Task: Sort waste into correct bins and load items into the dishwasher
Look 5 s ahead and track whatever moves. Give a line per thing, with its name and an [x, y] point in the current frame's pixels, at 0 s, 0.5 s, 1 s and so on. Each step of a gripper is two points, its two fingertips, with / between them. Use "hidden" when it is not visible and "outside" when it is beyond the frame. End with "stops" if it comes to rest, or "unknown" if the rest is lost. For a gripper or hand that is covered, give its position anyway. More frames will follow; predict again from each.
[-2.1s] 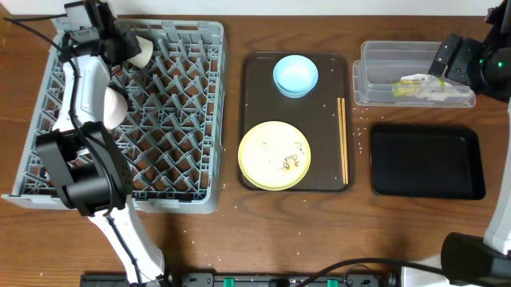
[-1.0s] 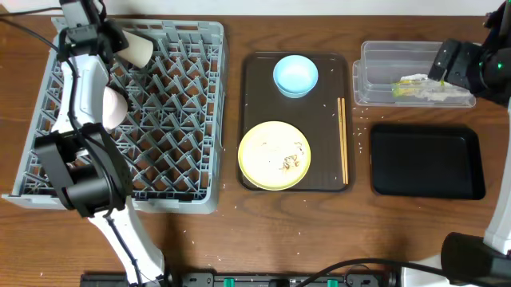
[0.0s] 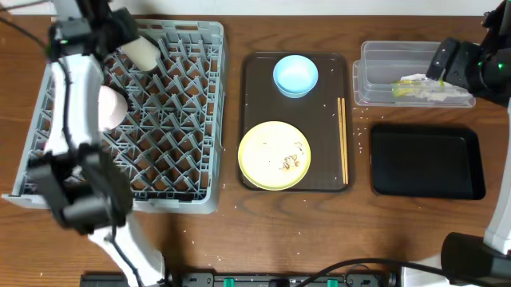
light blue bowl: [295, 76] [295, 76] [295, 76] [295, 76] [295, 76] [295, 76] [295, 76] [293, 70] [270, 62] [190, 49] hidden
robot's left gripper: [131, 2]/[132, 2] [65, 38]/[99, 24] [114, 89]/[143, 73] [235, 87]/[268, 90] [277, 52]/[303, 55] [278, 60]/[299, 57] [278, 75]/[296, 71] [285, 78]/[287, 77] [267, 42]/[268, 42] [134, 32]/[136, 33] [68, 48]/[70, 48]
robot's right gripper: [432, 65]/[480, 82] [392, 53]/[435, 68] [335, 67]/[378, 70] [375, 62]/[421, 71] [405, 78]/[451, 93] [405, 86]/[453, 98] [410, 86]/[459, 98] stops

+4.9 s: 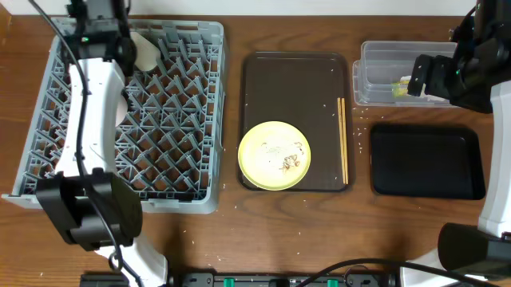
light blue bowl: hidden [106, 77] [97, 69] [97, 67] [102, 69] [102, 70] [99, 73] hidden hidden hidden hidden
robot's left gripper: [72, 43]/[74, 43] [81, 62]/[82, 62] [73, 39]/[74, 40] [74, 39]/[76, 40] [87, 40]/[89, 41] [73, 45]/[75, 45] [84, 49]/[85, 49] [74, 43]/[87, 50] [59, 34]/[77, 42] [78, 48]/[106, 51] [134, 49]/[155, 51]

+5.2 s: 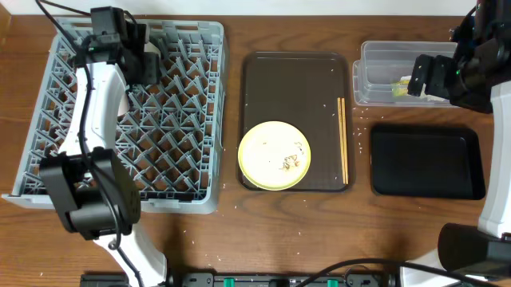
light blue bowl: hidden hidden hidden hidden [123, 117] [122, 125] [128, 114] [138, 108] [143, 107] hidden [142, 105]
robot's left gripper: [138, 54]/[158, 56] [137, 62]/[148, 63] [139, 57]/[141, 57] [108, 43]/[110, 42] [133, 82]/[134, 81] [110, 99]/[111, 98] [110, 90]/[110, 89] [78, 106]/[78, 105] [115, 92]/[130, 79] [161, 79]/[195, 79] [164, 92]/[183, 91]

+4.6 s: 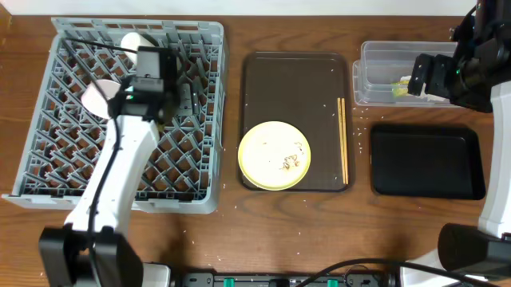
light blue bowl: hidden [142, 105] [143, 104] [141, 102] [137, 105] [126, 111] [114, 116] [107, 121] [103, 128] [95, 131] [88, 141]
robot's left gripper: [162, 82]/[195, 82] [166, 93]/[182, 93] [167, 98]/[183, 98] [171, 92]/[173, 92] [160, 74]/[162, 73] [137, 73]/[138, 72] [94, 93]/[94, 92] [92, 86]/[92, 84] [82, 101]/[81, 99] [77, 104]/[77, 103] [68, 130]/[61, 119]

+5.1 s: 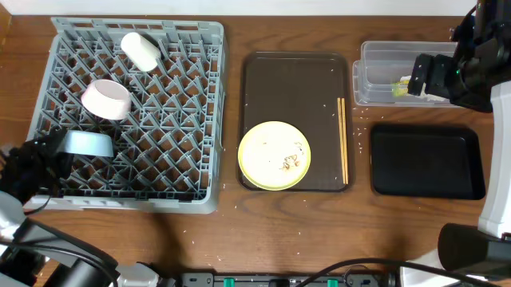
light blue bowl: [86, 143] [90, 153] [87, 161] [88, 161] [88, 161] [89, 161] [89, 162] [89, 162] [90, 164] stops
robot's left gripper: [66, 134]/[58, 122] [60, 171]/[56, 149] [49, 136]/[50, 134] [78, 123]/[79, 122] [72, 137]/[73, 136] [57, 117]/[58, 116] [77, 140]/[78, 139] [58, 160]/[59, 159] [66, 135]/[67, 134] [75, 163]/[75, 162] [21, 162]/[39, 135]
robot's right gripper: [411, 86]/[459, 97] [411, 86]/[459, 97] [411, 80]/[460, 92] [411, 80]/[460, 92] [411, 80]/[460, 92] [411, 80]/[460, 92] [411, 80]/[460, 92] [411, 80]/[460, 92] [411, 79]/[460, 91] [411, 80]/[460, 92] [391, 59]/[434, 71]

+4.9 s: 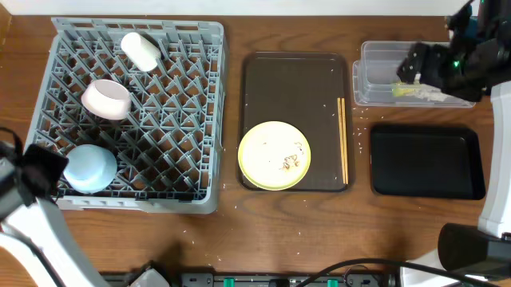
robot's left gripper: [35, 160]/[46, 144] [44, 162]/[66, 132] [107, 118]/[129, 106] [111, 144]/[151, 132] [76, 155]/[122, 138] stops
robot's right gripper: [398, 71]/[443, 84] [352, 68]/[394, 76] [344, 97]/[363, 101] [333, 100]/[363, 102] [337, 108]/[354, 109] [332, 120]/[345, 120] [332, 124]/[347, 124] [331, 116]/[350, 117] [328, 113]/[342, 113] stops

